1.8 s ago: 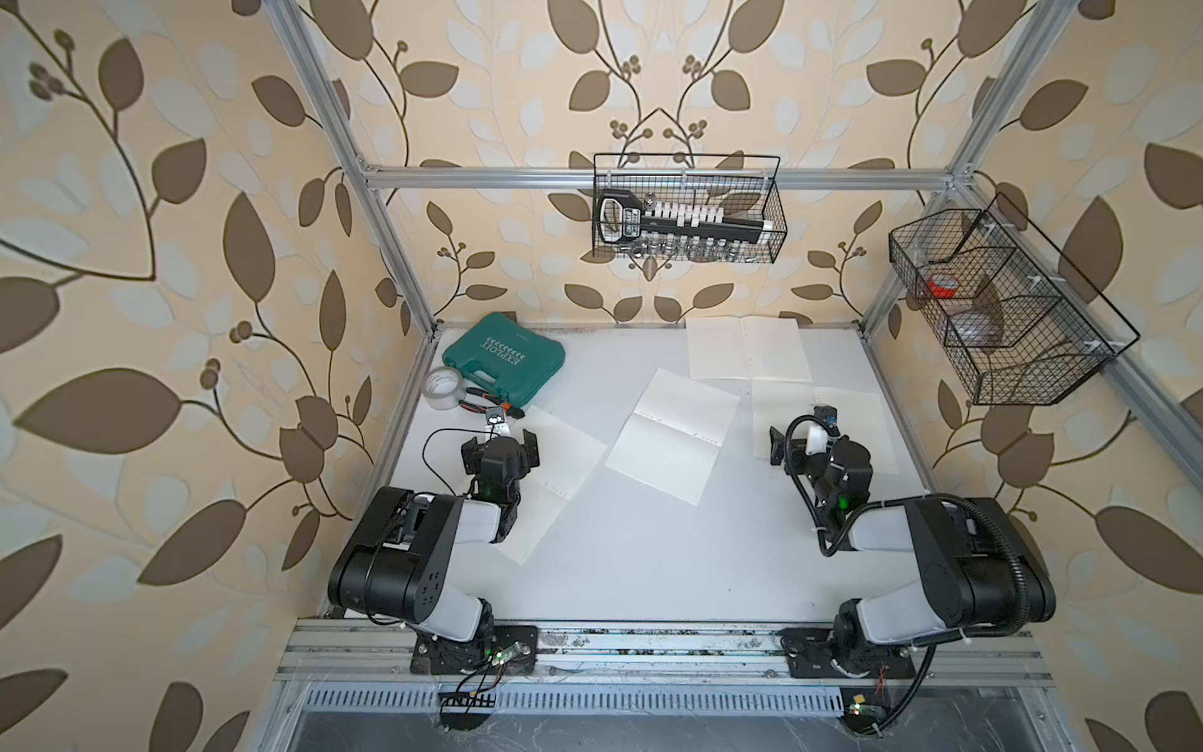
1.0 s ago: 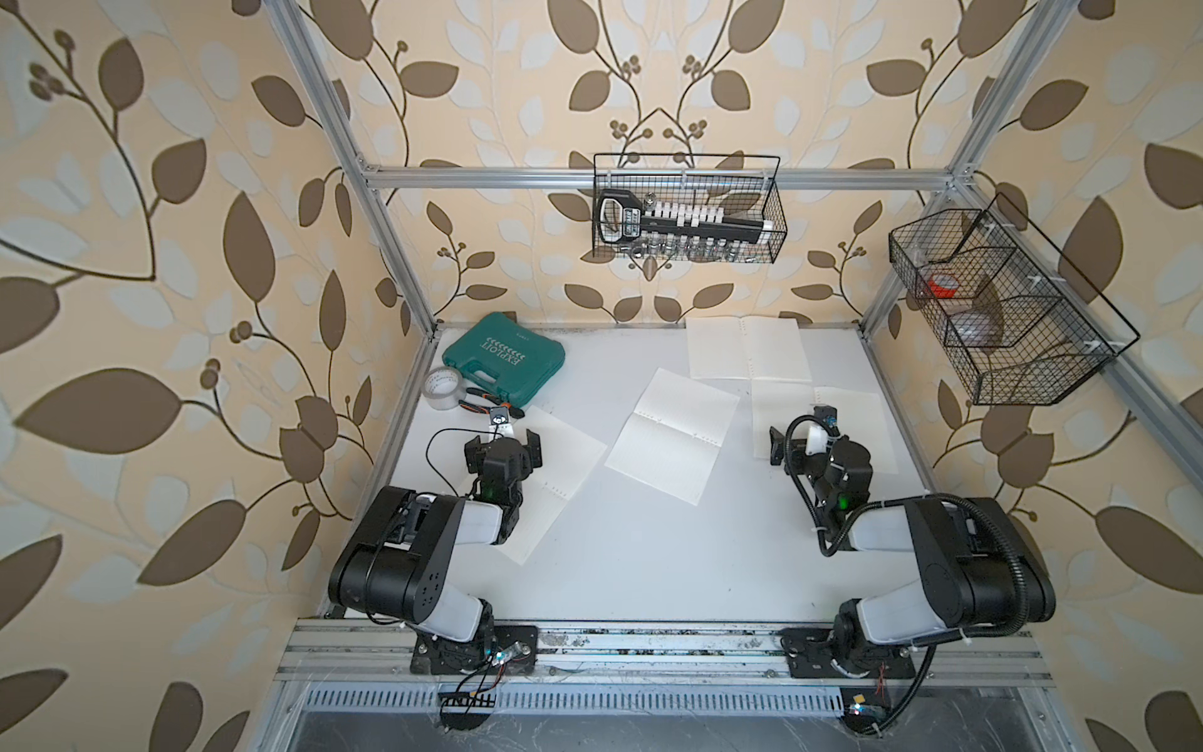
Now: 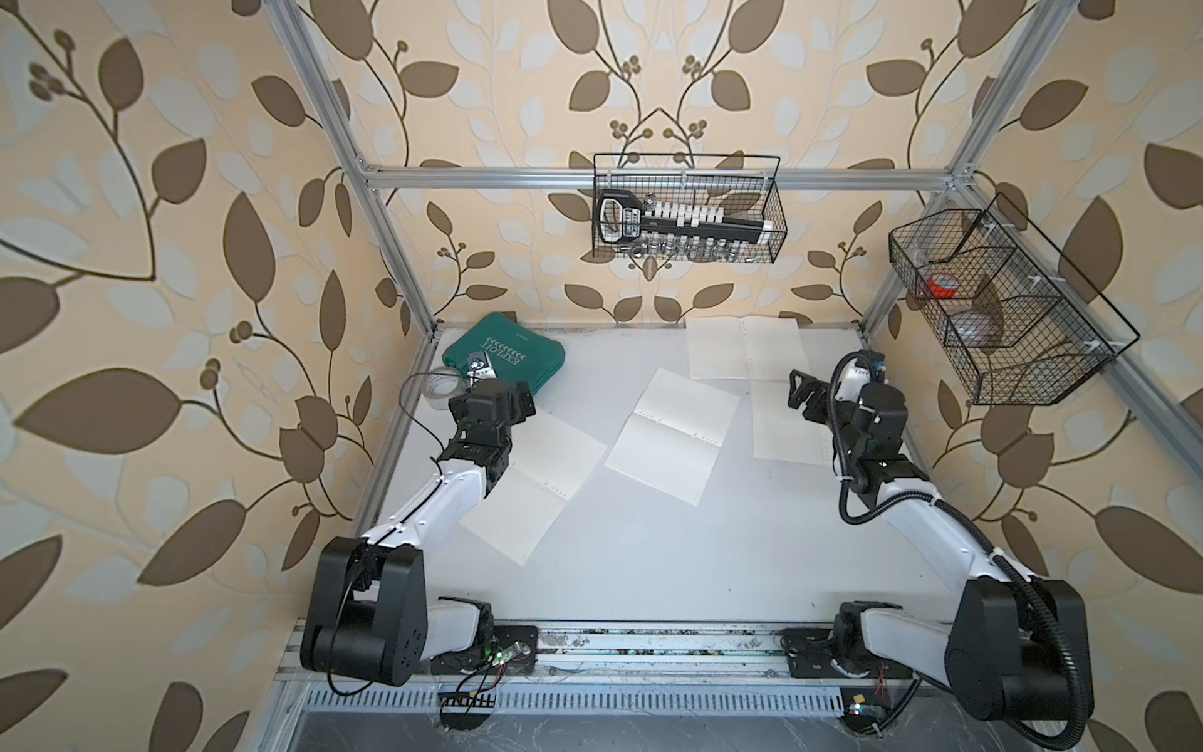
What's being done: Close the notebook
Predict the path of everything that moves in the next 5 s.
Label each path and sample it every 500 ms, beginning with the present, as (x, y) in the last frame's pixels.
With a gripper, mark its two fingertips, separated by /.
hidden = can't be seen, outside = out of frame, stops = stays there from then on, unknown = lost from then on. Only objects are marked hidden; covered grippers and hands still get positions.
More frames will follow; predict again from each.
orange notebook with blue spine: (673, 434) (673, 434) (673, 434) (673, 434) (674, 445) (674, 456) stops
robot's left gripper: (469, 397)/(516, 385) (546, 425)/(585, 413) (580, 478)/(617, 463) (588, 477)/(624, 462) (588, 479)/(624, 464) (589, 479)/(624, 463) (584, 493)/(620, 471) (592, 493)/(621, 469) (595, 497)/(622, 470) (604, 486)/(628, 457) (609, 477)/(631, 451)
robot's right gripper: (793, 373)/(836, 384) (739, 372)/(770, 384) (703, 364)/(734, 373) (695, 378)/(725, 385) (704, 397)/(734, 404) (716, 429)/(747, 437) (699, 435)/(732, 435) (681, 477)/(703, 471) (672, 476)/(680, 474) (667, 476)/(671, 475) (665, 473)/(669, 472)

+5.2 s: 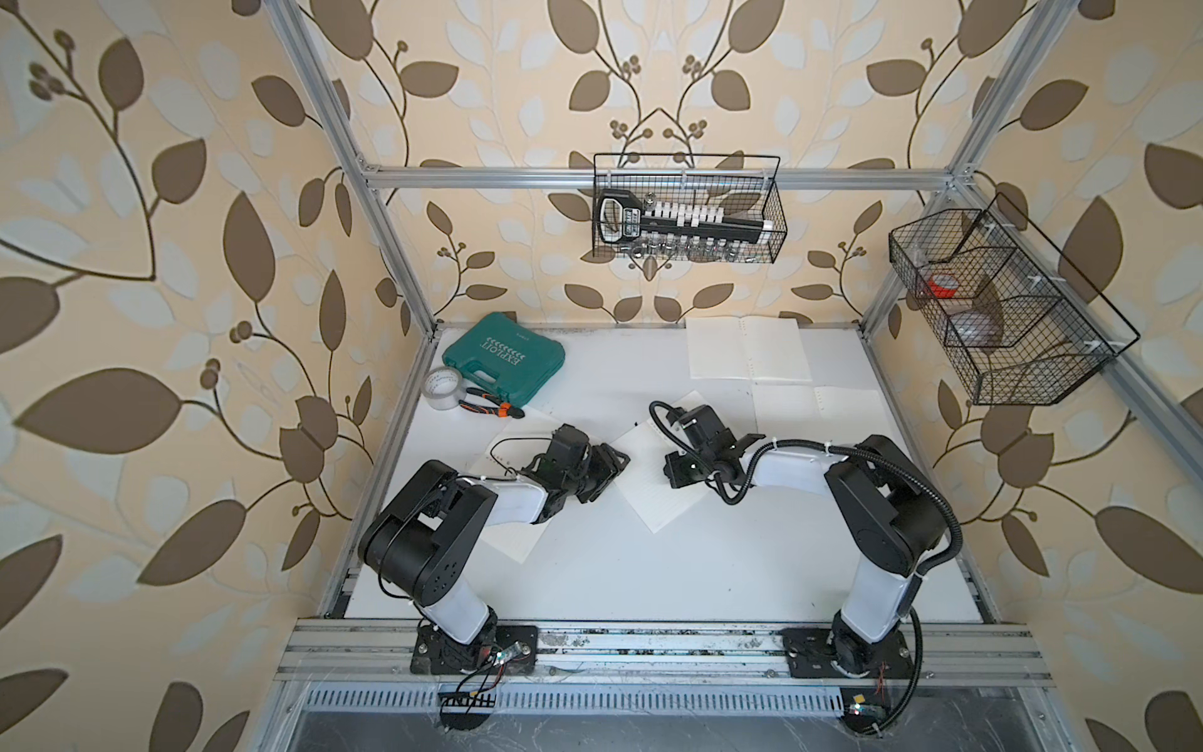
robot's left gripper: (612, 477)/(628, 459) (614, 478)/(625, 467) (617, 477)/(618, 475) (621, 474)/(622, 473) (618, 469)/(636, 459) (597, 494)/(624, 474) (608, 509)/(637, 486) (617, 507)/(647, 487) (621, 501)/(651, 483) (627, 488)/(654, 473) (628, 479)/(657, 464)

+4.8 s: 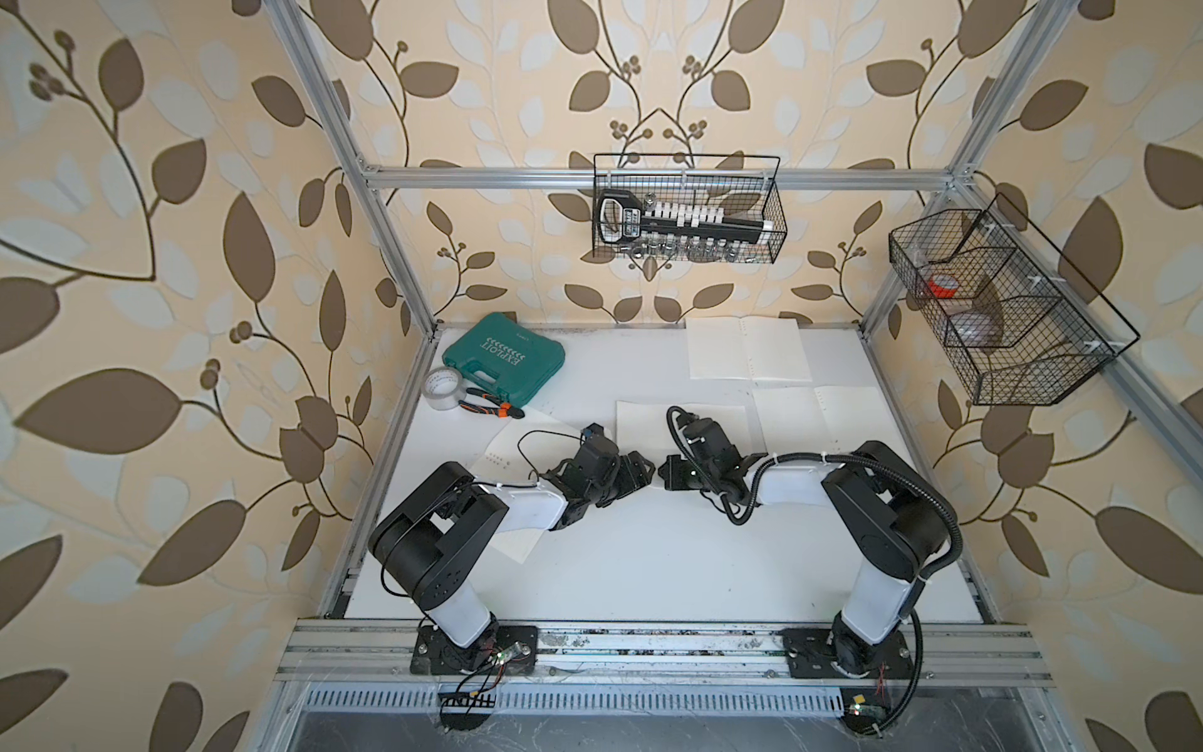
robot's left gripper: (625, 483)/(654, 468) (631, 473)/(658, 459) (626, 475)/(653, 460) (620, 464)/(644, 449) (626, 460)/(640, 451) (625, 463)/(631, 460) (620, 468)/(621, 467) (609, 453)/(610, 452) (608, 449)/(611, 448) (630, 447)/(642, 446) (663, 456)/(680, 457)
robot's right gripper: (659, 474)/(663, 474) (657, 473)/(660, 473) (656, 473)/(659, 473) (654, 473)/(657, 473) (653, 473)/(656, 473) (653, 473)/(656, 473) (653, 481)/(663, 481) (681, 466)/(702, 467) (712, 466)/(733, 473) (699, 458)/(716, 465) (699, 457)/(716, 464)

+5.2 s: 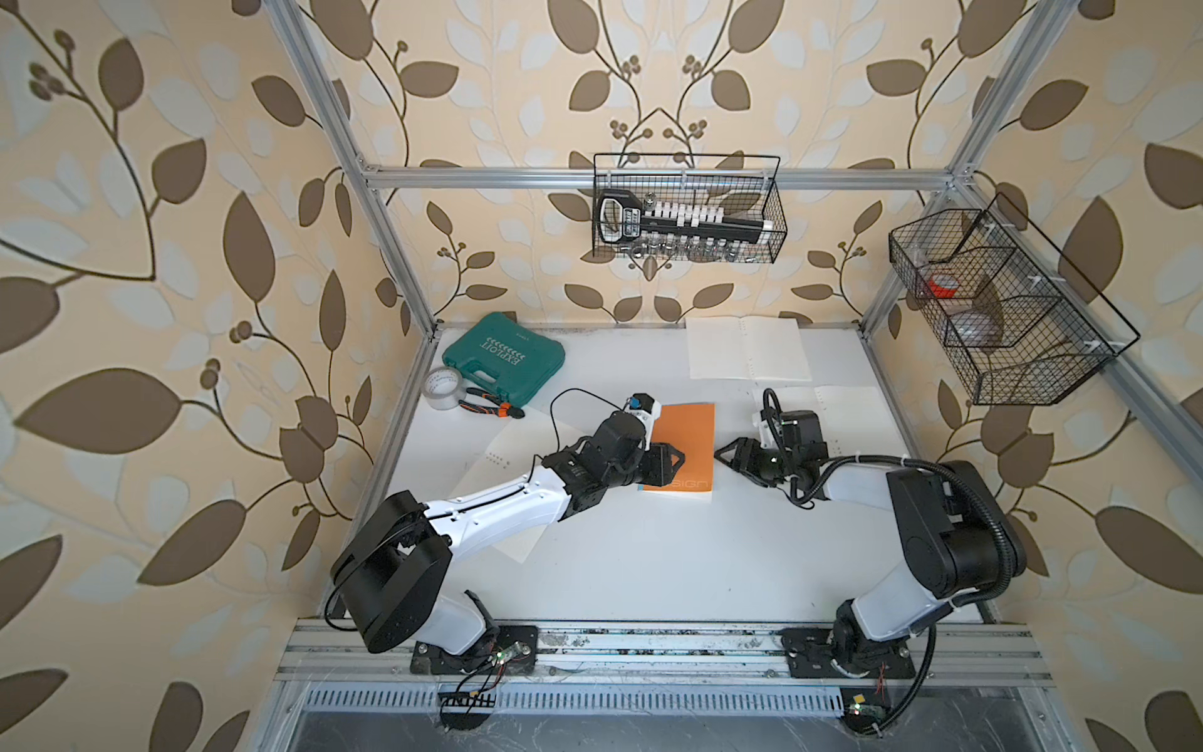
orange notebook with blue spine: (679, 447) (678, 451) (674, 450) (662, 439) (660, 436) (652, 439) (647, 442) (647, 442) (645, 438) (639, 404) (628, 389)
robot's left gripper: (666, 456)/(683, 458) (639, 466)/(660, 468) (618, 476)/(640, 476) (606, 481)/(629, 481) (600, 482)/(623, 481) (598, 483)/(622, 481) (597, 484)/(620, 482) stops
robot's right gripper: (716, 455)/(732, 465) (718, 466)/(733, 475) (705, 468)/(711, 472) (696, 446)/(696, 446) (696, 448)/(708, 455) (673, 482)/(684, 487) (661, 475)/(673, 480) (649, 495)/(680, 490) (646, 480)/(673, 473) (650, 443)/(675, 438) (647, 425)/(671, 418)

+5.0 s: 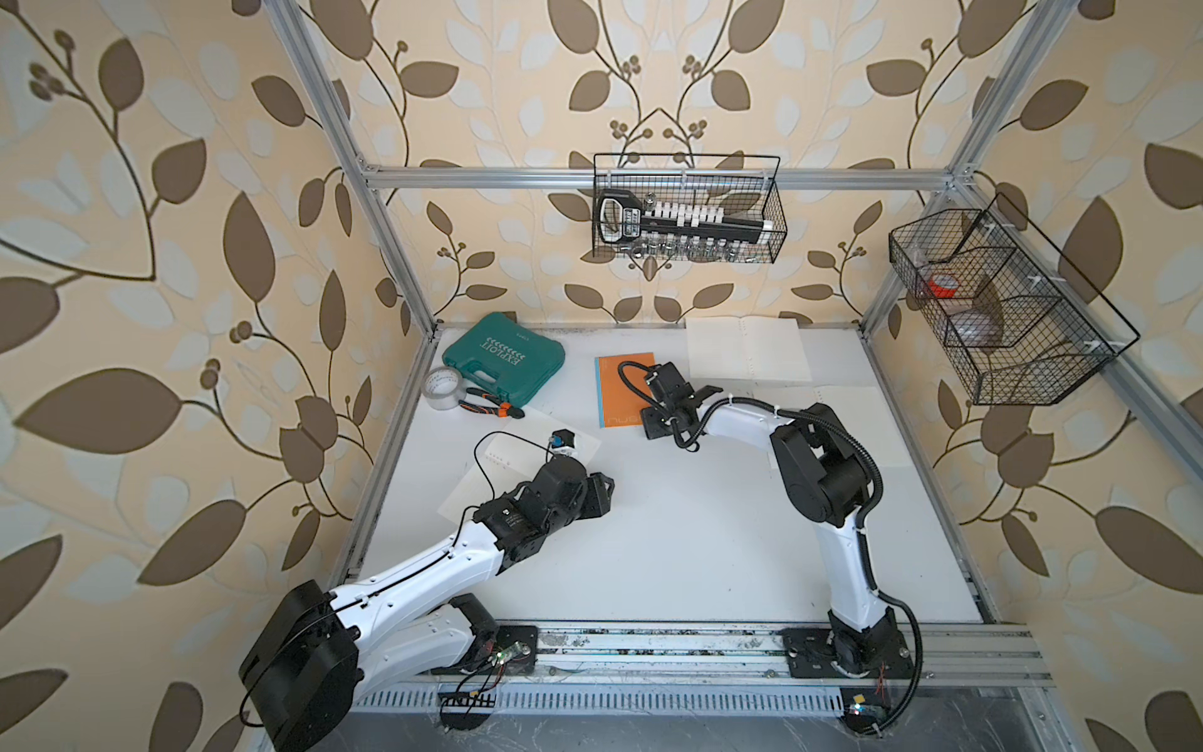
purple notebook with green spine: (523, 481) (523, 481) (523, 481) (523, 481) (523, 481) (523, 481) (538, 493) (554, 505) (561, 513) (562, 519) (571, 518)
robot's left gripper: (589, 487)/(612, 484) (574, 492)/(606, 486) (512, 435)/(553, 412) (485, 433)/(524, 407) (488, 428)/(523, 404) (500, 425)/(533, 400) (524, 431)/(557, 408) (573, 442)/(609, 425) (569, 458)/(608, 440) (468, 503)/(501, 465) (478, 523)/(507, 482)
robot's right gripper: (647, 425)/(671, 418) (656, 434)/(686, 427) (648, 452)/(687, 444) (647, 483)/(685, 471) (656, 476)/(695, 465) (661, 473)/(701, 463) (657, 476)/(697, 466) (652, 479)/(691, 471) (655, 483)/(695, 476) (658, 482)/(697, 476) (667, 475)/(706, 471)

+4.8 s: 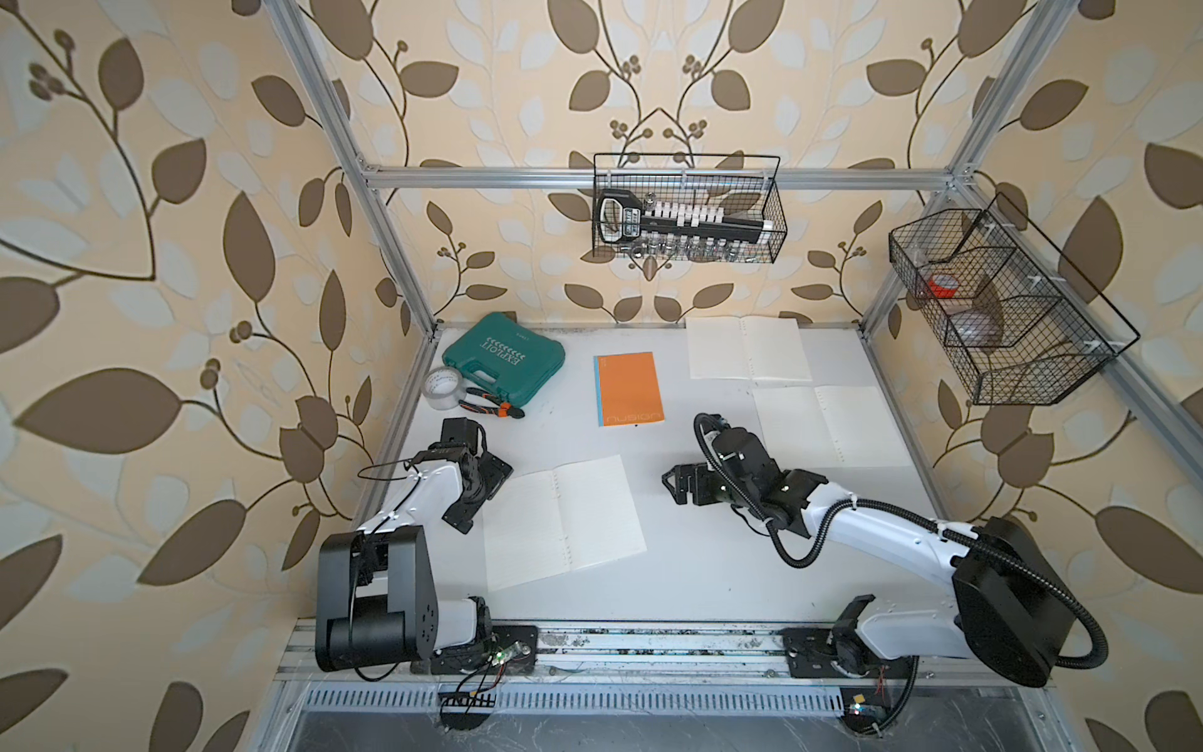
purple notebook with green spine: (562, 519) (590, 516) (632, 518) (654, 507) (664, 489) (664, 485) stops
robot's left gripper: (470, 520)/(500, 480) (508, 508)/(538, 471) (556, 501)/(588, 467) (583, 492)/(614, 460) (597, 472)/(628, 441) (612, 465)/(641, 437) (617, 458)/(647, 429) (636, 454)/(665, 426) (616, 476)/(648, 454) (612, 495)/(634, 482) (614, 483)/(635, 471)
robot's right gripper: (664, 478)/(704, 473) (666, 478)/(704, 474) (672, 491)/(710, 490) (691, 474)/(723, 480) (692, 448)/(722, 455) (686, 445)/(714, 453) (683, 445)/(709, 456) (680, 449)/(705, 460) (686, 463)/(709, 472) (688, 485)/(694, 486) (686, 484)/(689, 485)

